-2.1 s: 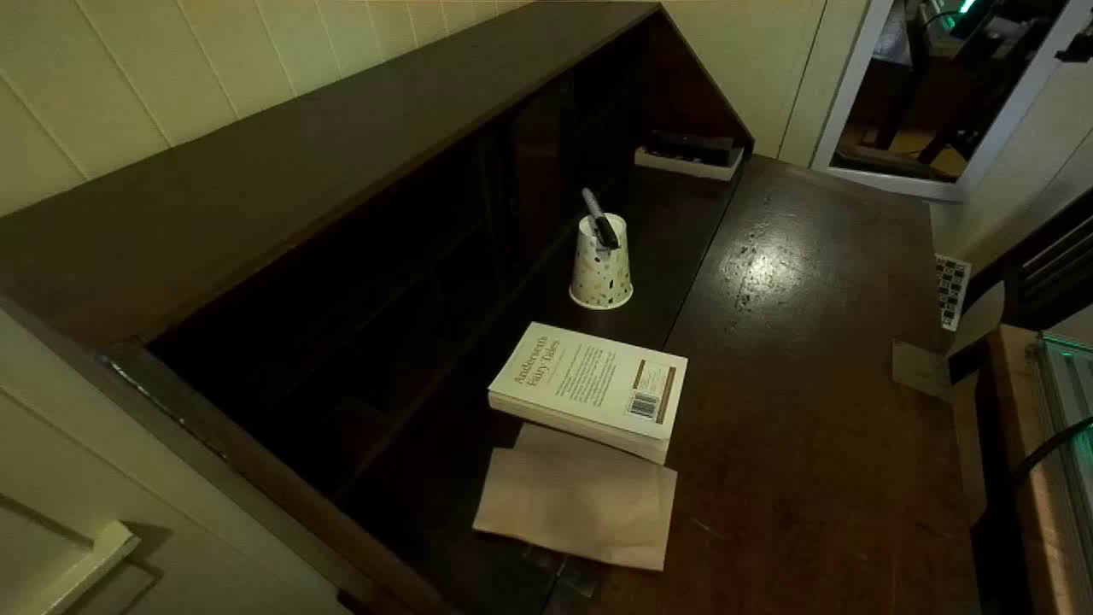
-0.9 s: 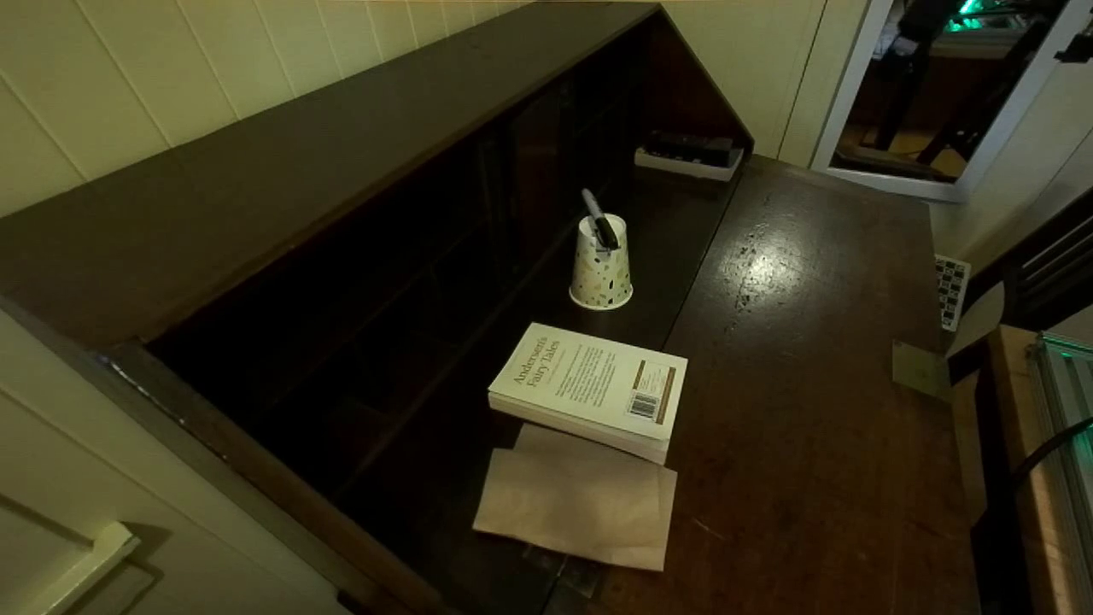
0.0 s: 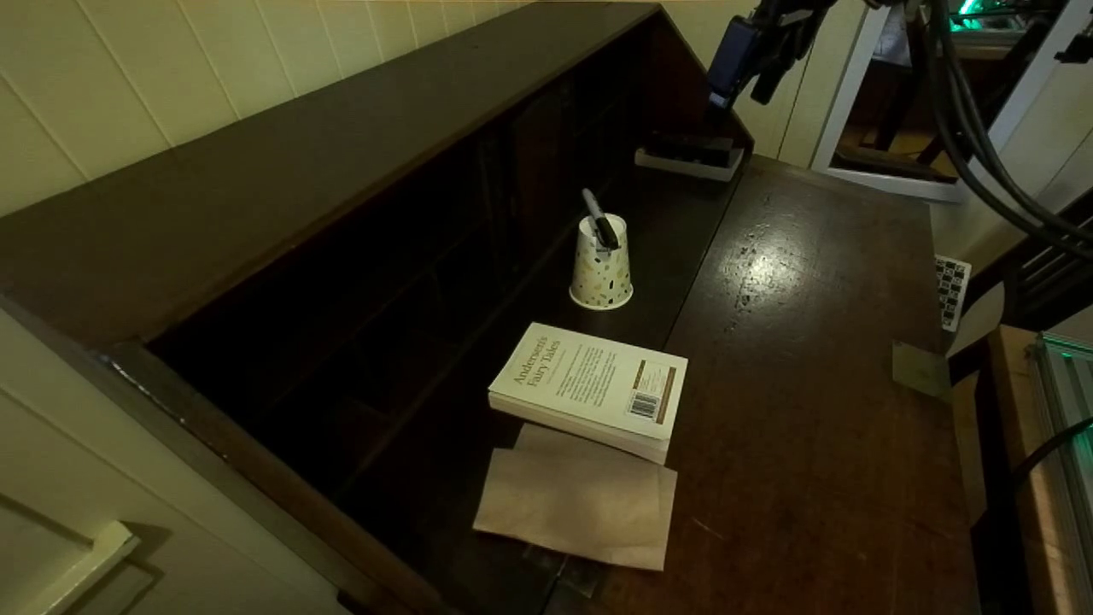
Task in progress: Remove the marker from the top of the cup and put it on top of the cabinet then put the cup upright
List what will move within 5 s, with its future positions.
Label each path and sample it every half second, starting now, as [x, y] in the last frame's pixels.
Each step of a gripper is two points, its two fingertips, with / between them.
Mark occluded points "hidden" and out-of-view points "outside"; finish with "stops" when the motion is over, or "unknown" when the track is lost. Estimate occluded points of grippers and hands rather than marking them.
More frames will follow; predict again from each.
grey marker with black cap: [599, 219] [599, 219] [599, 219] [599, 219] [599, 219] [599, 219] [589, 220] [588, 200] [598, 143] [597, 91] [591, 41]
gripper: [760, 100]/[716, 124] [755, 103]/[712, 127] [705, 138]/[664, 165] [668, 160]/[625, 184] [646, 184]/[602, 209] [627, 207]/[594, 227] [607, 226]/[597, 233] [600, 218]/[589, 225] [619, 154]/[611, 162] [635, 79]/[627, 86] [620, 38]/[612, 44]

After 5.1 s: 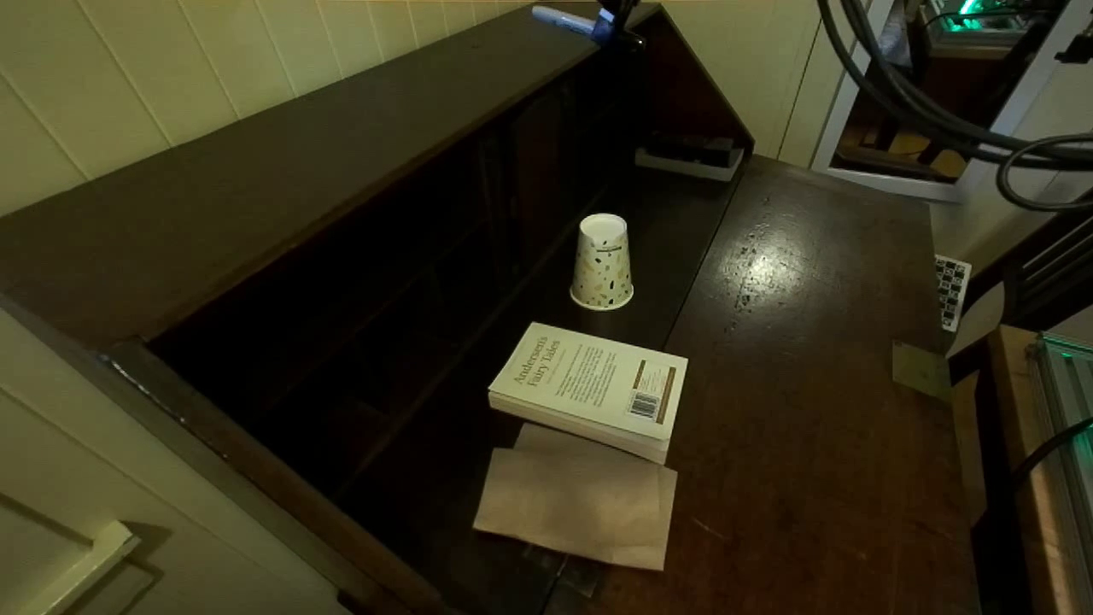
grey marker with black cap: [589, 27] [575, 29] [561, 30] [540, 41] [519, 59] [513, 68] stops
gripper: [608, 35]/[600, 41] [598, 40]/[589, 45] [589, 38]/[579, 43] [557, 48]/[548, 51] [540, 62]/[532, 65] [533, 53]/[509, 61] [551, 7]/[508, 7] [611, 28]/[565, 26] [627, 37]/[581, 36] [646, 123]/[600, 130] [676, 164]/[625, 177]

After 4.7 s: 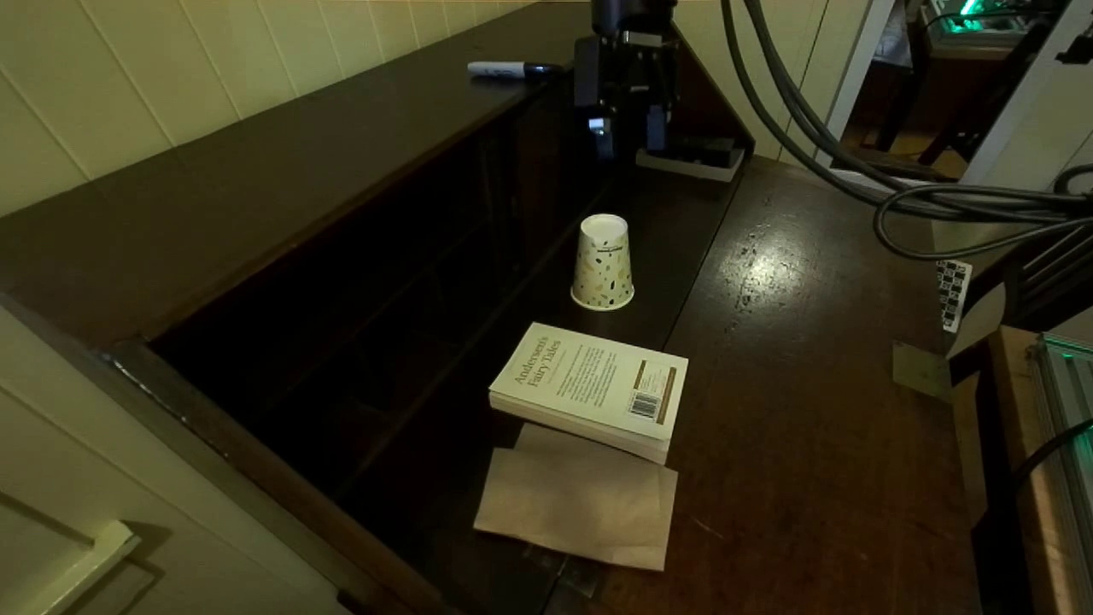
gripper: [659, 149]/[612, 160] [680, 172]/[629, 186] [681, 178]/[630, 192] [681, 189]/[631, 203] [661, 196]/[612, 210] [646, 200]/[598, 215] [662, 203]/[618, 226] [663, 201]/[620, 225] [661, 205]/[620, 230] [666, 204]/[624, 228] [683, 203]/[643, 229]

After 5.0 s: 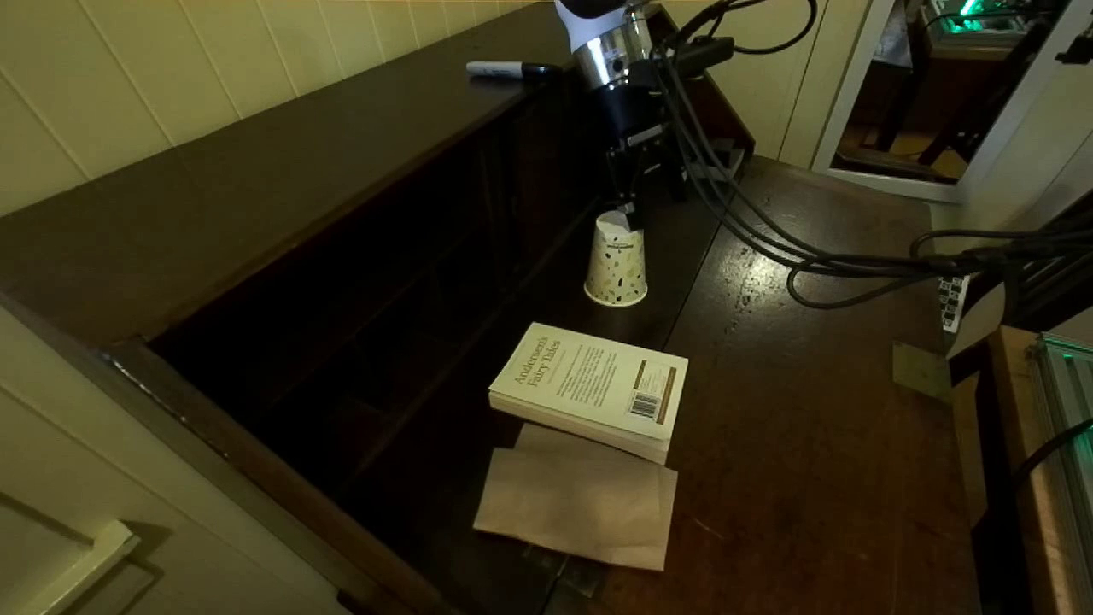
speckled white paper cup: [617, 260] [639, 267] [632, 267] [623, 251] stops
gripper: [683, 203]/[643, 229] [681, 223]/[645, 253] [668, 223]/[636, 258] [660, 222]/[629, 265] [655, 213]/[621, 255] [647, 218]/[619, 256] [650, 205]/[622, 243] [626, 177]/[607, 214] [621, 199]/[613, 234] [614, 206]/[612, 241] [627, 215]/[626, 250]

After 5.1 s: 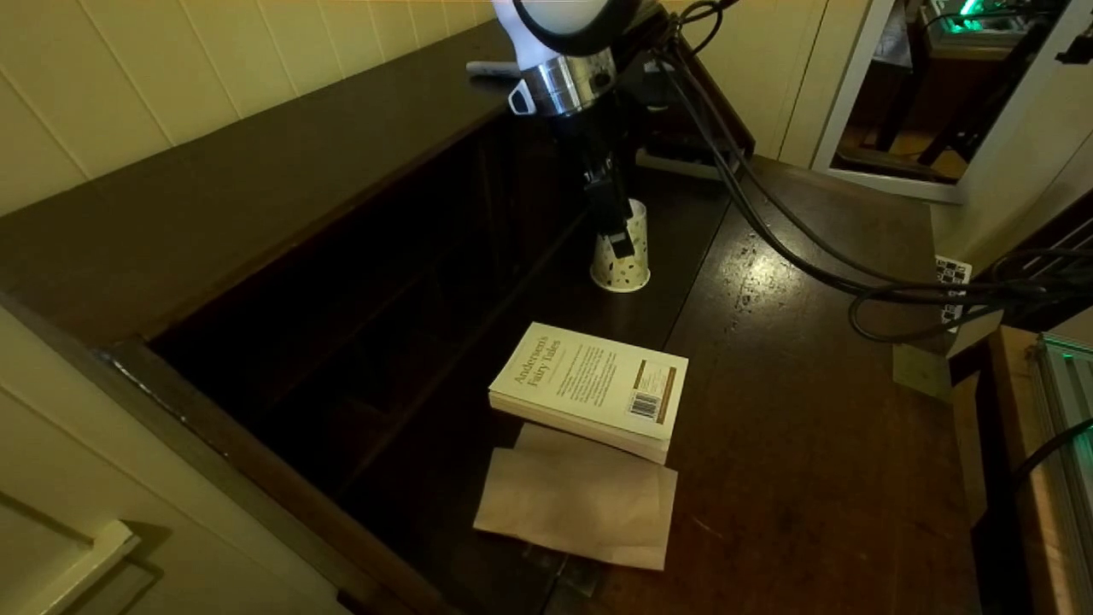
speckled white paper cup: [622, 248] [621, 247] [616, 247] [616, 247] [616, 235] [609, 227] [615, 229] stops
gripper: [627, 218]/[627, 253] [623, 221]/[621, 257] [614, 227]/[616, 266] [610, 254]/[617, 296] [601, 276]/[615, 322] [594, 283]/[612, 331] [628, 239]/[642, 288] [631, 209]/[634, 262] [630, 209]/[631, 262] [636, 200]/[631, 253] [664, 178]/[646, 225]

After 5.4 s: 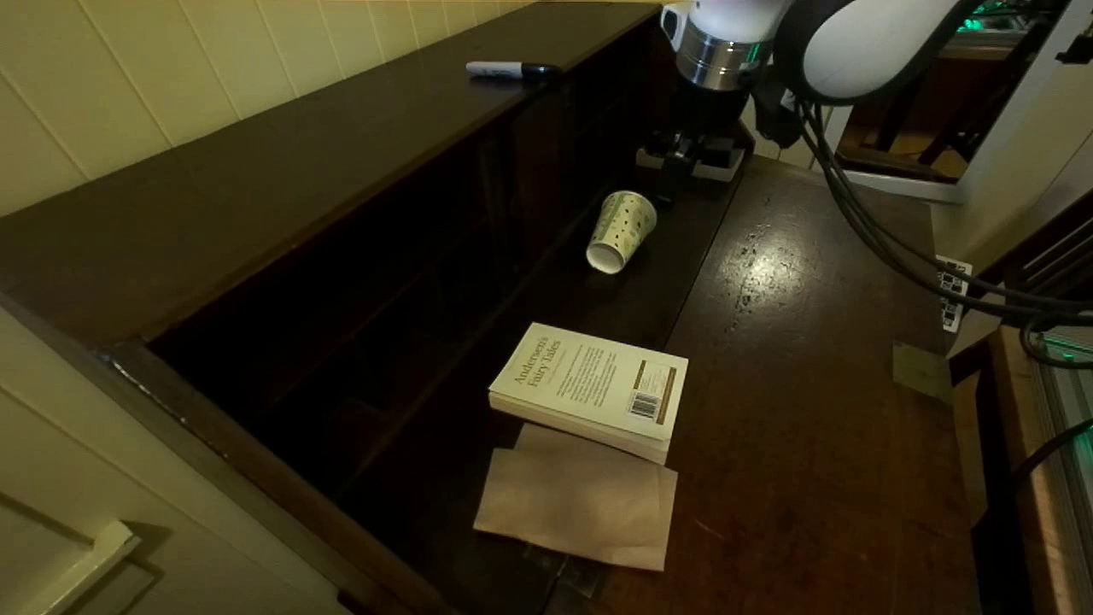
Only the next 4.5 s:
speckled white paper cup: [622, 231] [613, 228] [618, 231] [621, 231] [620, 231] [613, 229] [613, 229] [614, 224] [629, 214] [650, 202]
gripper: [686, 167]/[664, 207] [679, 166]/[659, 199] [680, 165]/[659, 197] [680, 162]/[656, 188] [671, 164]/[651, 184] [656, 179]/[639, 196] [637, 196]/[623, 207] [626, 214]/[620, 218] [629, 186]/[628, 187] [653, 191]/[653, 193]

